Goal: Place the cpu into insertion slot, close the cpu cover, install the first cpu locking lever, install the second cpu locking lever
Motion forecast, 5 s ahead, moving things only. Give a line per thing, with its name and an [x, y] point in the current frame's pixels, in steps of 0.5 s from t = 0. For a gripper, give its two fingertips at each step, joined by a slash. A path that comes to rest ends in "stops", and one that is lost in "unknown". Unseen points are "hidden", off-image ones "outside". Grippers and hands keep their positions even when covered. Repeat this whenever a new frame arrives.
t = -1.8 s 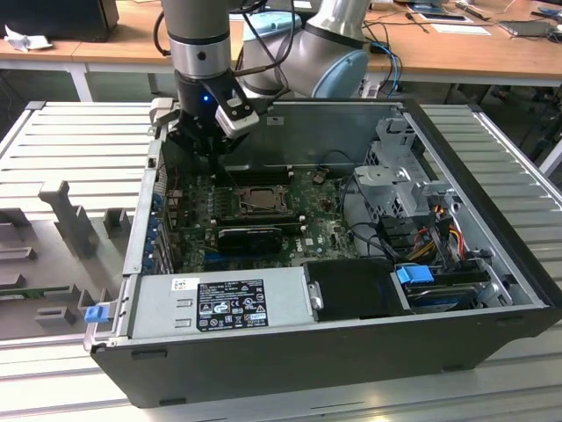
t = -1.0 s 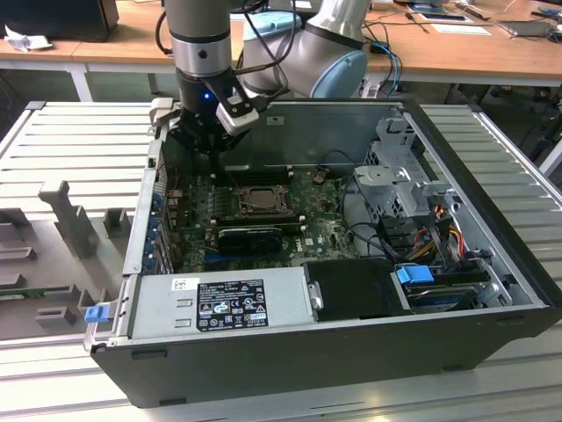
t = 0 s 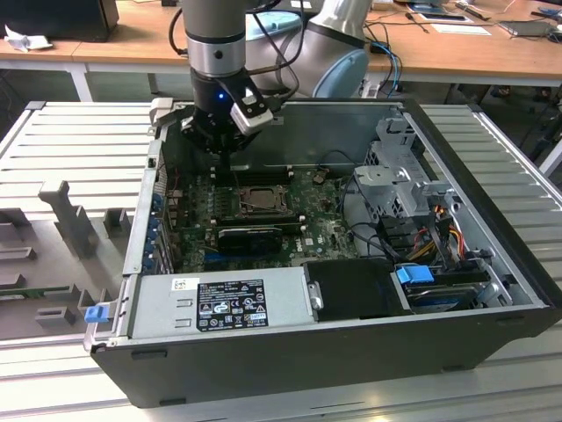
first metal CPU locking lever: [235, 178] [238, 177] [241, 176] [247, 177] [256, 178] stops
gripper: [227, 170]/[226, 170] [231, 170]/[230, 170] [235, 170]/[234, 170] [245, 170]/[245, 171] [249, 168]/[249, 168] [250, 171]/[250, 171] [251, 171]/[250, 172] [252, 173]/[252, 173] [260, 176]/[260, 176] stops

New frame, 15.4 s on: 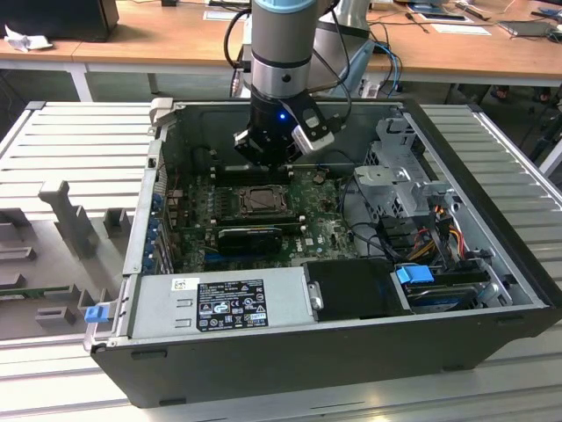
gripper: [272, 180]/[271, 180] [272, 184]/[272, 184] [273, 187]/[272, 187] [272, 190]/[272, 190] [273, 191]/[272, 191] [273, 190]/[272, 190] [273, 188]/[273, 188] [272, 193]/[272, 193] [272, 196]/[271, 196] stops

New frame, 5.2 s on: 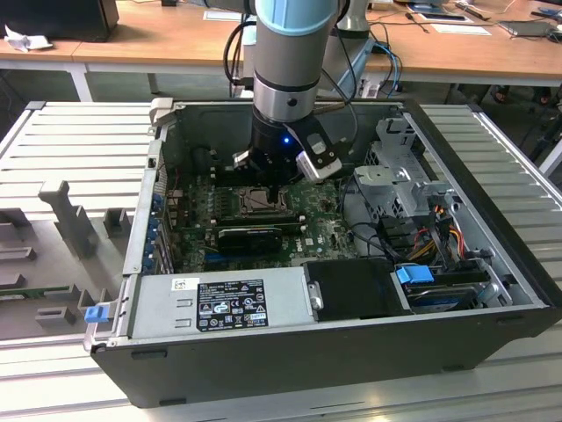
gripper: [272, 200]/[272, 200] [271, 203]/[271, 203] [267, 203]/[267, 203] [263, 203]/[263, 203] [260, 203]/[260, 203] [257, 205]/[257, 205] [252, 206]/[252, 206] [247, 210]/[247, 210] [246, 212]/[246, 212] stops

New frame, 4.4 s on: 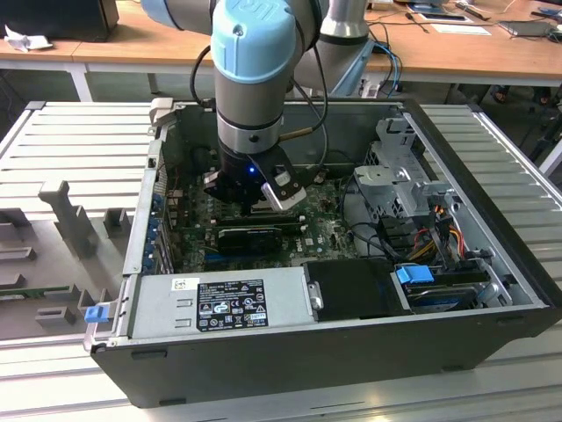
gripper: [246, 213]/[245, 213] [243, 213]/[243, 213] [242, 213]/[241, 213] [241, 212]/[241, 212] [241, 213]/[241, 214] [240, 213]/[240, 213] [240, 207]/[239, 207] [240, 196]/[239, 196] [244, 192]/[244, 192] [260, 191]/[260, 191] [261, 197]/[261, 197]

